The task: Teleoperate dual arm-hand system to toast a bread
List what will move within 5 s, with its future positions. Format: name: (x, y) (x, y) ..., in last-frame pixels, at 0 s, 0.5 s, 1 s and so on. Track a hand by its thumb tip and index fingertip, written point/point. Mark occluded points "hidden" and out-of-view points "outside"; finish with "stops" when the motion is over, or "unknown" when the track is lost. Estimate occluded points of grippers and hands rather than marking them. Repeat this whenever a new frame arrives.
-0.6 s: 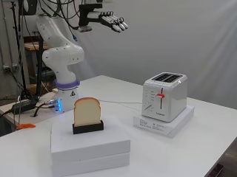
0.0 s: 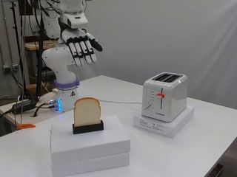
slice of bread: (87, 114) (87, 114) (87, 114) (93, 103) (99, 93) (140, 76) (167, 73) (170, 78) (172, 79) stops
five-fingered robot hand: (101, 50)/(95, 61) (99, 64)/(94, 76) (96, 77)/(93, 91) (98, 79)/(97, 88) (100, 81)/(100, 85) (138, 75)/(145, 77) (164, 75)/(174, 76) (172, 70)/(181, 74) (173, 71)/(179, 78) (165, 83)/(168, 90) (163, 96)/(166, 106)

